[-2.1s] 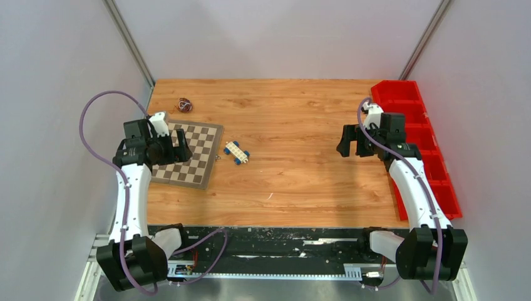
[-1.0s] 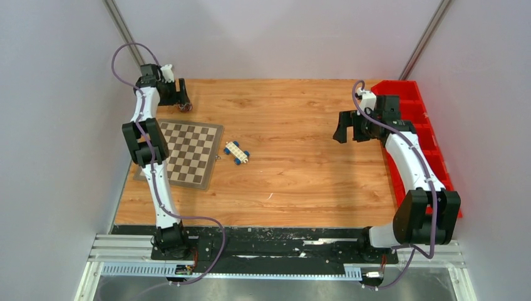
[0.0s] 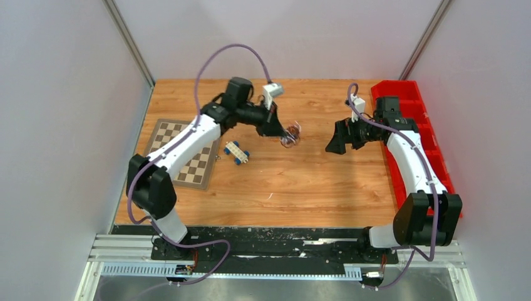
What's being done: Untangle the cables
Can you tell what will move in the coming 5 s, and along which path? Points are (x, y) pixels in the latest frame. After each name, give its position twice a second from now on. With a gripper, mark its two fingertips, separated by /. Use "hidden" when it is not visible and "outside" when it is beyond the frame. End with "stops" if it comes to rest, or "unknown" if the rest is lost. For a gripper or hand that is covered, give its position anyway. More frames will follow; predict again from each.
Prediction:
tangled multicoloured cable bundle: (290, 136) (300, 172) (295, 174) (292, 174) (293, 176) (293, 175) (291, 170) (296, 170) (297, 171) (296, 172) (284, 158)
thin dark brown cable: (290, 136) (300, 172) (295, 174) (292, 174) (293, 176) (293, 175) (291, 170) (296, 170) (297, 171) (296, 172) (304, 157)
thin orange cable: (290, 136) (300, 172) (295, 174) (292, 174) (290, 176) (290, 175) (290, 170) (295, 170) (295, 171) (295, 172) (274, 158)
thin pink cable: (290, 136) (300, 172) (295, 174) (292, 174) (293, 176) (293, 175) (291, 170) (296, 170) (297, 171) (296, 172) (284, 158)
robot's left gripper: (285, 134)/(285, 134) (297, 168)/(300, 170) (286, 178)/(292, 180) (276, 177)/(283, 179) (265, 176)/(272, 175) (266, 177)/(273, 176) (273, 174)/(281, 174) (278, 174)/(284, 176) (279, 176)/(283, 177) (281, 176)/(281, 176) (260, 171)/(260, 171)
robot's right gripper: (326, 149)/(341, 142) (324, 163)/(337, 159) (309, 171)/(318, 169) (298, 171)/(304, 168) (285, 172)/(290, 165) (290, 170)/(291, 168) (291, 162)/(292, 161) (293, 160)/(293, 160) (292, 165)/(296, 159) (295, 166)/(295, 165) (314, 153)/(314, 152)

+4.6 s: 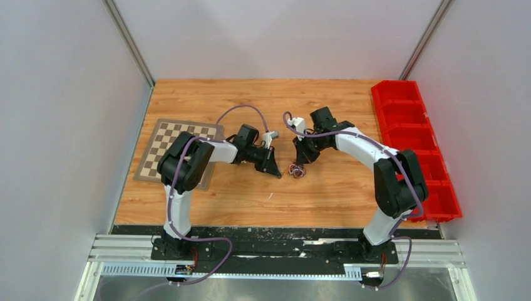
tangled multicoloured cable bundle: (297, 170) (279, 153) (261, 136) (245, 131) (240, 141) (250, 142) (249, 145) (249, 146) (250, 146) (254, 143) (244, 135)
thin dark brown cable: (297, 170) (306, 152) (316, 134) (319, 124) (316, 129) (315, 133) (318, 149) (311, 153) (302, 151) (303, 149) (311, 143)
thin orange cable: (295, 170) (267, 154) (238, 137) (213, 135) (206, 144) (242, 139) (247, 166) (246, 173) (244, 169) (244, 162) (236, 145)
thin pink cable: (297, 170) (279, 153) (261, 136) (247, 131) (241, 140) (250, 142) (249, 145) (249, 146) (250, 146) (255, 143) (246, 136)
robot's left gripper: (280, 176)/(280, 176) (251, 161)/(251, 161) (194, 135)/(194, 135) (163, 141)/(163, 141) (153, 151)/(153, 151) (226, 134)/(226, 134) (241, 189)/(244, 194) (224, 140)/(233, 148) (238, 136)/(241, 143) (239, 142)/(239, 142) (203, 120)/(203, 120)
robot's right gripper: (297, 163)/(297, 163) (324, 148)/(324, 148) (375, 131)/(376, 130) (405, 110)/(406, 110) (426, 109)/(427, 109) (371, 107)/(371, 107) (340, 141)/(356, 131) (268, 143)/(276, 135) (257, 142)/(264, 137) (259, 144)/(259, 144) (322, 124)/(322, 124)

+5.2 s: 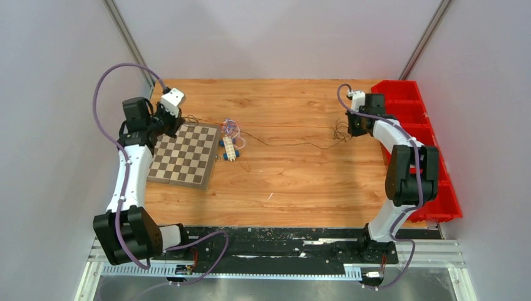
tangled multicoloured cable bundle: (231, 131) (222, 130) (192, 131) (215, 129) (302, 155) stops
thin dark brown cable: (315, 140) (319, 135) (380, 104) (354, 97) (323, 99) (322, 102) (327, 105) (351, 118) (409, 119) (428, 107) (408, 74)
thin orange cable: (226, 136) (219, 130) (192, 131) (216, 128) (304, 151) (305, 156) (301, 163) (269, 139) (275, 142) (272, 148) (274, 150)
thin pink cable: (232, 133) (222, 130) (192, 131) (215, 128) (302, 153) stops
robot's left gripper: (183, 120)/(183, 120) (172, 121)/(172, 121) (146, 121)/(146, 121) (219, 110)/(219, 111) (286, 119)/(293, 140) (313, 133)/(319, 147) (308, 143)/(308, 143) (273, 121)/(273, 121) (273, 127)/(273, 127) (276, 126)/(276, 126) (279, 130)/(279, 130)
robot's right gripper: (349, 131)/(350, 131) (370, 127)/(371, 126) (392, 107)/(393, 106) (367, 92)/(368, 92) (335, 95)/(335, 95) (329, 101)/(329, 101) (339, 103)/(340, 103) (361, 114)/(361, 114) (428, 112)/(429, 111) (430, 107)/(431, 107) (416, 74)/(417, 74)

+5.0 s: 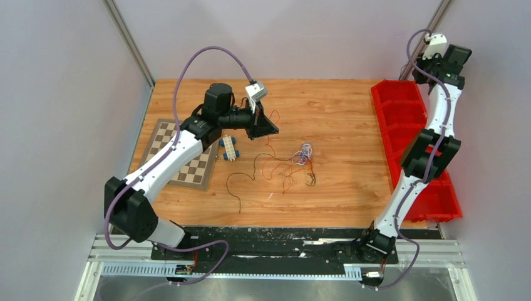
thin orange cable: (274, 150) (276, 148) (281, 138) (285, 135) (289, 127) (292, 123) (291, 124) (286, 125) (293, 115) (290, 123) (291, 118)
robot's left gripper: (279, 130)/(279, 130) (282, 125)/(282, 125) (290, 107)/(290, 107) (297, 103)/(297, 103) (283, 89)/(283, 89) (274, 128)/(278, 133) (249, 109)/(257, 129) (282, 114)/(286, 140) (285, 126)/(285, 126) (283, 112)/(283, 112) (284, 107)/(284, 107)
robot's right gripper: (415, 73)/(415, 73) (395, 88)/(415, 84) (326, 100)/(339, 84) (282, 136)/(289, 120) (286, 121)/(286, 121) (294, 93)/(294, 92) (295, 90)/(296, 90) (292, 89)/(293, 89) (304, 76)/(304, 76) (302, 111)/(302, 111) (315, 102)/(330, 84)

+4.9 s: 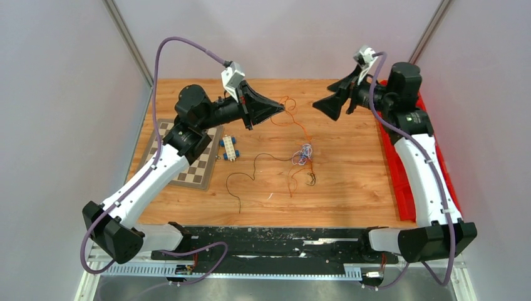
thin orange cable: (291, 117) (291, 123) (298, 125) (312, 121) hidden hidden hidden (412, 117) hidden (407, 117) (407, 117)
robot's left gripper: (284, 106)/(284, 106) (291, 116)/(291, 116) (294, 118)/(294, 118) (293, 116)/(293, 116) (264, 105)/(274, 119) (259, 118)/(271, 131) (254, 121)/(266, 131) (252, 124)/(264, 133) (248, 140)/(260, 151) (269, 151)/(274, 160) (285, 149)/(293, 151)
robot's right gripper: (312, 105)/(325, 89) (301, 121)/(310, 93) (290, 148)/(292, 123) (294, 139)/(294, 138) (363, 109)/(363, 108) (413, 111)/(414, 110) (413, 115)/(415, 106) (411, 111)/(419, 87) (340, 133)/(351, 114) (309, 148)/(319, 144) (303, 152)/(312, 150)

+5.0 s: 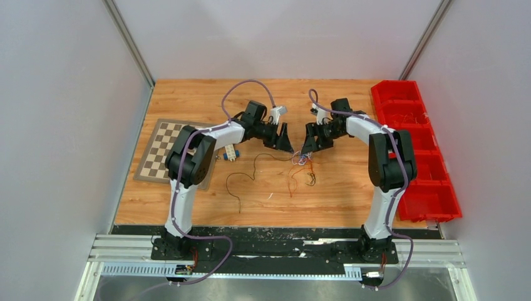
thin pink cable: (301, 157) (303, 156) (300, 138) (280, 95) (280, 98) (294, 136) (328, 132) (401, 124) (410, 130) (407, 140) hidden
robot's left gripper: (286, 150)/(294, 152) (298, 152)/(298, 152) (296, 118)/(296, 118) (267, 73)/(267, 73) (267, 92)/(267, 92) (289, 129)/(289, 129) (288, 110)/(288, 127) (280, 102)/(286, 116) (278, 113)/(285, 124) (275, 114)/(283, 125) (278, 135)/(285, 140)
robot's right gripper: (303, 152)/(312, 151) (305, 153)/(312, 152) (308, 154)/(314, 153) (307, 154)/(314, 153) (310, 127)/(324, 111) (293, 131)/(298, 117) (328, 113)/(329, 113) (412, 115)/(412, 114) (424, 122)/(424, 121) (411, 129)/(426, 116) (328, 145)/(336, 134)

